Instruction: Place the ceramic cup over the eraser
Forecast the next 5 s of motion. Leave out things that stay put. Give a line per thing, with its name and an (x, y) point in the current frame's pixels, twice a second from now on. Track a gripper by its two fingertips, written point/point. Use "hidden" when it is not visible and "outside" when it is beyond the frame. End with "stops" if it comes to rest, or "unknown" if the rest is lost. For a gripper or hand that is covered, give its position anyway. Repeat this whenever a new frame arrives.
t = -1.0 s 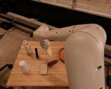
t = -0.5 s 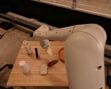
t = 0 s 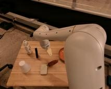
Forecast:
white ceramic cup: (25, 67) (25, 67) (25, 67) (25, 67) (25, 67) (25, 67) (25, 67) (25, 67) (25, 67) (25, 66) (24, 61)
robot's right gripper: (50, 57)/(43, 49) (50, 57)/(43, 49) (50, 57)/(43, 49) (50, 57)/(43, 49) (44, 61)/(34, 54) (34, 66)/(23, 61) (29, 64)/(17, 61) (29, 67)/(17, 64) (27, 68)/(19, 66) (23, 67)/(21, 66) (22, 61)/(21, 61)

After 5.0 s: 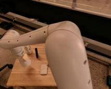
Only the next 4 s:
white ceramic cup: (24, 61) (28, 51) (29, 45) (33, 45) (35, 46) (36, 49) (36, 51) (35, 53) (36, 54)
robot's right gripper: (22, 61)/(21, 61) (26, 51)/(25, 51) (28, 45)/(27, 45) (31, 44)/(30, 43) (34, 45)/(33, 45) (34, 48)/(34, 47) (35, 51)/(33, 50) (38, 54)/(31, 50) (39, 55)/(29, 50)

